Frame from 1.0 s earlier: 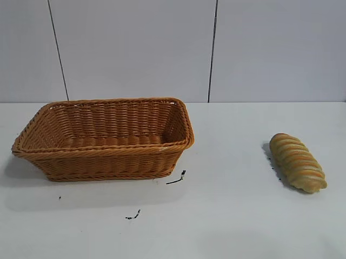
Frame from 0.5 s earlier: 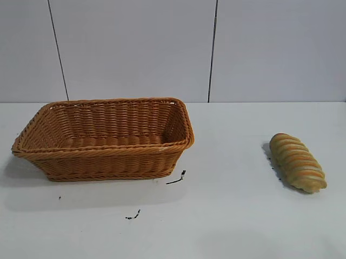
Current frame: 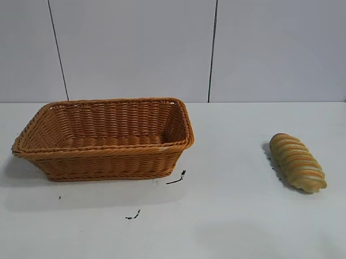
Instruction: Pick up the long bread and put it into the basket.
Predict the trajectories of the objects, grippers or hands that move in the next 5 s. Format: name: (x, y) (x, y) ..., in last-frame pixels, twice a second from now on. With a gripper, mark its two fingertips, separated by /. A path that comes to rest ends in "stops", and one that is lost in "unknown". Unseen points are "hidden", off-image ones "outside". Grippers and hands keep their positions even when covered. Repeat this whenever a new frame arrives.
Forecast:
long ridged bread loaf: (297, 162) (297, 162) (297, 162) (297, 162) (297, 162) (297, 162) (297, 162) (297, 162) (299, 159) (292, 124) (232, 59)
black two-finger gripper: outside outside outside (301, 115)/(345, 118) (293, 128)/(342, 131) (283, 144)/(336, 146) (273, 150)/(325, 150) (275, 167)/(327, 167) (285, 166)/(320, 164) (286, 130)/(305, 124) (228, 67)/(243, 59)

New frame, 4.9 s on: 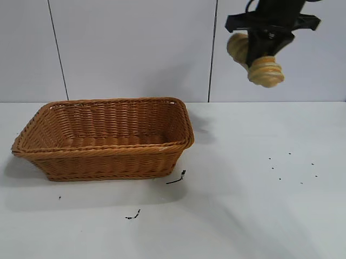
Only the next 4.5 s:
long ridged bread loaf: (255, 60) (157, 55) (111, 92) (106, 124) (100, 147) (99, 151) stops
black two-finger gripper: (250, 67)/(268, 60) (158, 65)/(167, 56) (119, 103)/(124, 94) (115, 132)/(122, 123) (108, 128)/(117, 118) (100, 85)/(115, 70) (127, 64)/(165, 52) (217, 55)/(261, 52) (265, 42)/(314, 42) (283, 22)/(338, 24)

